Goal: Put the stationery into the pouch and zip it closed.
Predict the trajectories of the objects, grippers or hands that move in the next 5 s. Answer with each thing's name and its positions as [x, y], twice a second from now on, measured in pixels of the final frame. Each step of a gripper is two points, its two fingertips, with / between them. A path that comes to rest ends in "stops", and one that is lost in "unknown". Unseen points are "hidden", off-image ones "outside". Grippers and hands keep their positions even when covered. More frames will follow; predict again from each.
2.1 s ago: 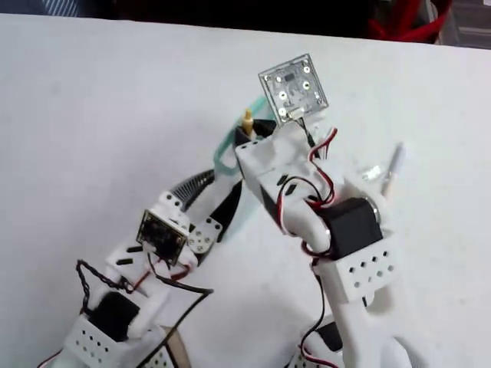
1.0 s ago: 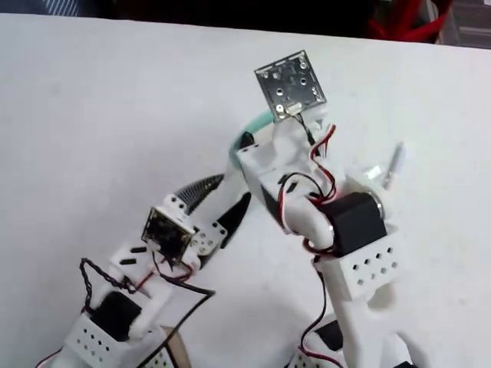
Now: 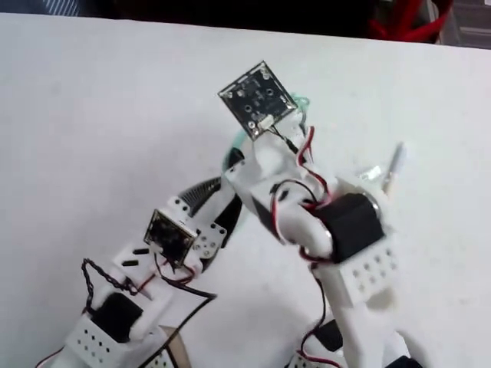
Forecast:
small blue-white eraser: [363, 179] hidden [363, 179] [363, 179] [363, 179] [363, 179] [363, 179] [360, 178] [360, 177] [365, 175] [367, 167]
right gripper: [234, 148]/[265, 123] [259, 123]/[296, 105] [359, 103]/[401, 110] [371, 124]/[409, 131] [368, 143]/[404, 150] [362, 160]/[397, 168] [359, 163]/[392, 175] [357, 165]/[380, 179] [358, 167]/[371, 180] [363, 166]/[374, 179] [368, 157]/[378, 169]

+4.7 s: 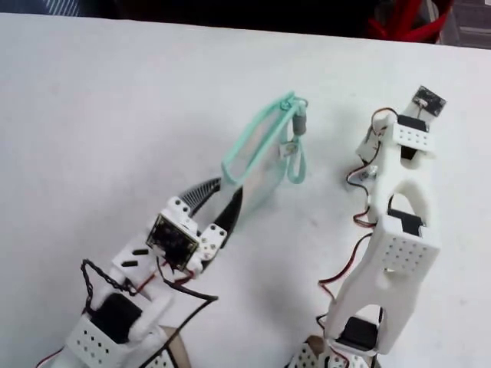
small blue-white eraser: [367, 174] [367, 163] [342, 140] [298, 110] [264, 92] [262, 112] [247, 135] hidden hidden hidden hidden
left gripper: [222, 179]/[243, 186] [222, 179]/[243, 186] [222, 178]/[245, 187] [223, 178]/[247, 188] [222, 177]/[249, 189] [218, 176]/[246, 187] [216, 175]/[242, 186] [215, 175]/[240, 187] [216, 175]/[241, 188] [213, 173]/[240, 183] [213, 173]/[241, 182]
right gripper: [367, 166]/[377, 179] [368, 151]/[379, 163] [339, 129]/[353, 137] [290, 102]/[307, 104] [251, 84]/[270, 82] [250, 100]/[269, 99] [233, 124]/[251, 118] [225, 141]/[253, 125] [225, 137]/[259, 119] [292, 98]/[331, 86] [369, 112]/[403, 113]

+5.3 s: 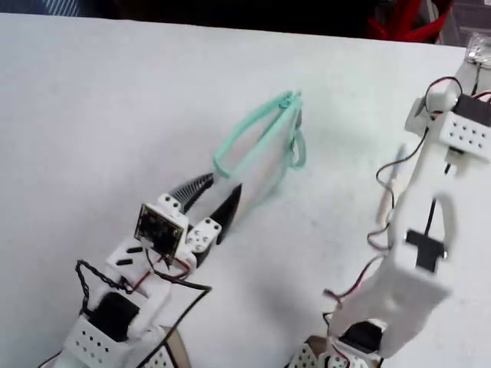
pale pink pen with lavender cap: [393, 182] [393, 182] [393, 182] hidden [390, 180] [404, 169] [389, 174] [375, 179] [363, 184] [341, 168] [292, 108]
right gripper: [414, 130]/[444, 140] [407, 144]/[432, 153] [396, 151]/[419, 160] [391, 154]/[410, 161] [395, 156]/[407, 161] [410, 140]/[421, 145] [394, 140]/[407, 144] [377, 140]/[393, 144] [363, 142]/[381, 144] [337, 125]/[354, 124] [289, 62]/[307, 60]

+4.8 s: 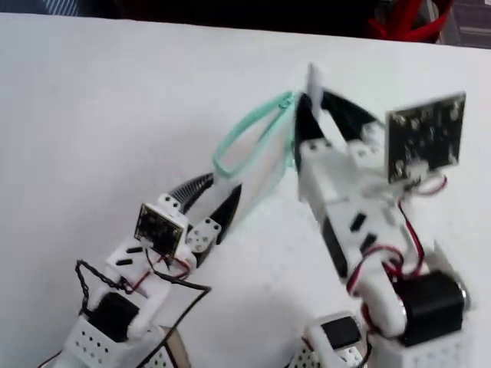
mint-trimmed mesh zipper pouch: [255, 157] [255, 157] [250, 158] [249, 158] [249, 158] [251, 160] [251, 160] [251, 159] [249, 159] [267, 153] [256, 156]
yellow pencil: [256, 184] [256, 184] [251, 190] [249, 192] [249, 192] [249, 192] [249, 192] [249, 192] [247, 194] [261, 179] [251, 190]
pale pink pen with lavender cap: [310, 134] [266, 68] [255, 97] [250, 133] [254, 140] [252, 146] [249, 149] [250, 157] hidden hidden hidden
right gripper: [304, 93]/[321, 90] [268, 15]/[286, 15] [261, 51]/[279, 53] [246, 93]/[263, 92] [251, 102]/[265, 99] [257, 110]/[273, 108] [250, 117]/[268, 114] [260, 100]/[306, 95] [232, 110]/[272, 101] [265, 123]/[302, 115] [234, 141]/[269, 123]

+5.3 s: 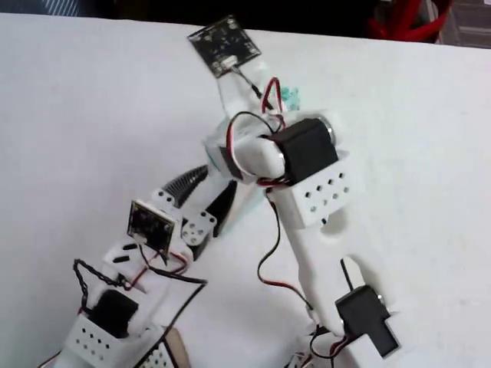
mint-trimmed mesh zipper pouch: [249, 157] [245, 156] [245, 152] [265, 161] [269, 163] [259, 163] [282, 165] [286, 158] stops
left gripper: [209, 166]/[237, 179] [213, 170]/[241, 185] [213, 173]/[236, 186] [229, 175]/[248, 182] [232, 176]/[250, 184] [231, 176]/[249, 183] [204, 179]/[244, 203] [189, 159]/[231, 177] [184, 143]/[217, 154] [193, 136]/[221, 149] [206, 132]/[231, 148]
right gripper: [216, 153]/[249, 127] [217, 156]/[248, 127] [209, 143]/[246, 113] [229, 109]/[271, 96] [247, 140]/[285, 136] [242, 155]/[265, 146] [279, 141]/[291, 132] [299, 143]/[304, 132] [302, 145]/[306, 134] stops

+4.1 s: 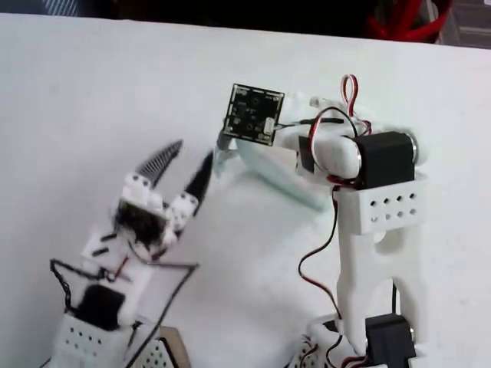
mint-trimmed mesh zipper pouch: [284, 157] [283, 158] [282, 159] [282, 159] [280, 159] [283, 157] [287, 154] [292, 152] [274, 147] [271, 144] [267, 143]
pale pink pen with lavender cap: hidden hidden hidden hidden hidden hidden hidden hidden [275, 171] [269, 168] [264, 167]
left gripper: [183, 140]/[213, 149] [195, 135]/[223, 148] [208, 131]/[233, 147] [221, 127]/[243, 146] [213, 122]/[233, 136] [209, 111]/[227, 121] [206, 98]/[222, 105] [203, 86]/[217, 89] [197, 85]/[213, 88] [196, 85]/[213, 87] [185, 85]/[201, 87]
right gripper: [302, 146]/[306, 135] [301, 147]/[305, 136] [299, 148]/[303, 137] [298, 149]/[302, 138] [298, 149]/[302, 138] [301, 152]/[307, 142] [306, 157]/[313, 147] [311, 162]/[320, 152] [312, 168]/[363, 112] [327, 192]/[393, 136] [372, 109]/[427, 106]

